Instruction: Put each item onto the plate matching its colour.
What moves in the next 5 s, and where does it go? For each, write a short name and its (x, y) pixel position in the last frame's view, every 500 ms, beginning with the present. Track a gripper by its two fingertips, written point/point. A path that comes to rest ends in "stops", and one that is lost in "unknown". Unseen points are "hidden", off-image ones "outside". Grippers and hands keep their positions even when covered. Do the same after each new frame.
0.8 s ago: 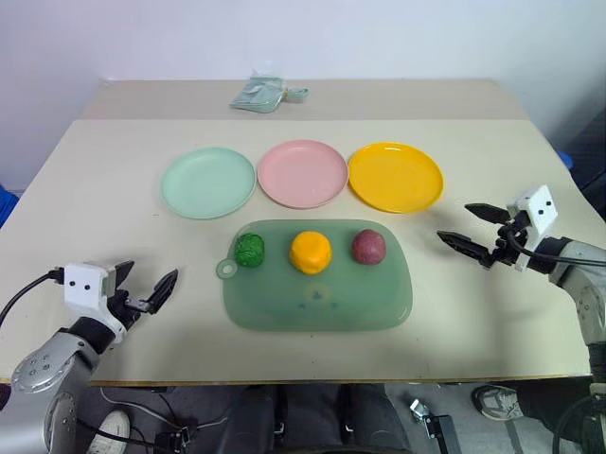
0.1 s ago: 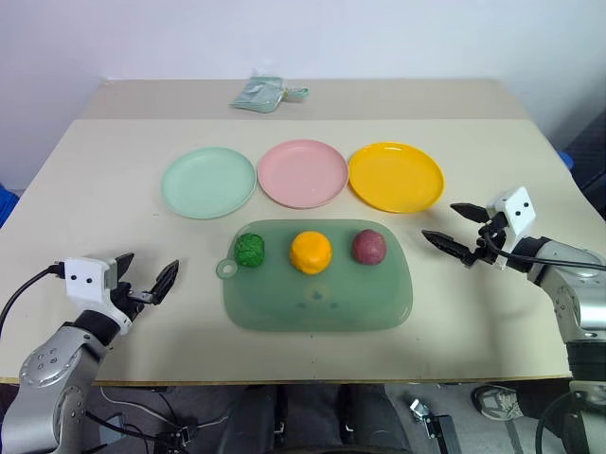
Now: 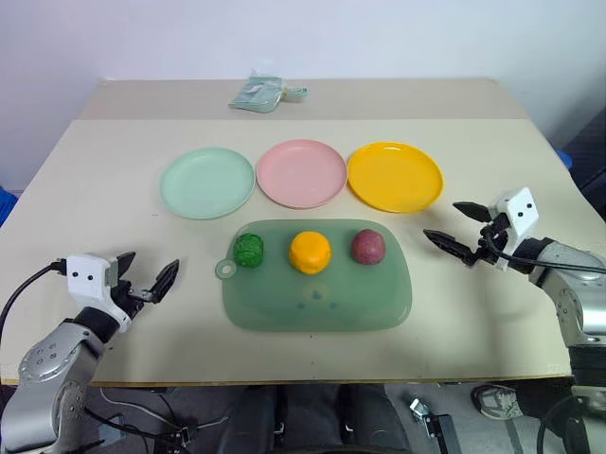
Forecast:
green leafy ball: (249, 250) (253, 249) (255, 247) (230, 210) (197, 176) (194, 183) stops
yellow-orange round fruit: (311, 253) (314, 253) (315, 253) (315, 253) (313, 253) (312, 250) (317, 220) (360, 184) (401, 184) stops
purplish-red round fruit: (368, 247) (372, 247) (374, 248) (374, 248) (371, 247) (368, 247) hidden (371, 245) (371, 245) (369, 238) (353, 213)
left gripper: (135, 252)/(179, 259) (203, 245)/(235, 266) (245, 238)/(269, 263) (222, 201)/(245, 214) (177, 173)/(208, 181) (197, 215)/(229, 236) (252, 262)/(276, 300) (259, 263)/(282, 300) stops
right gripper: (453, 203)/(423, 230) (441, 241)/(416, 275) (429, 261)/(405, 298) (418, 252)/(392, 288) (390, 235)/(364, 272) (349, 226)/(325, 260) (334, 210)/(312, 236) (373, 176)/(352, 192) (390, 202)/(371, 228) (377, 220)/(358, 248) (363, 201)/(343, 222)

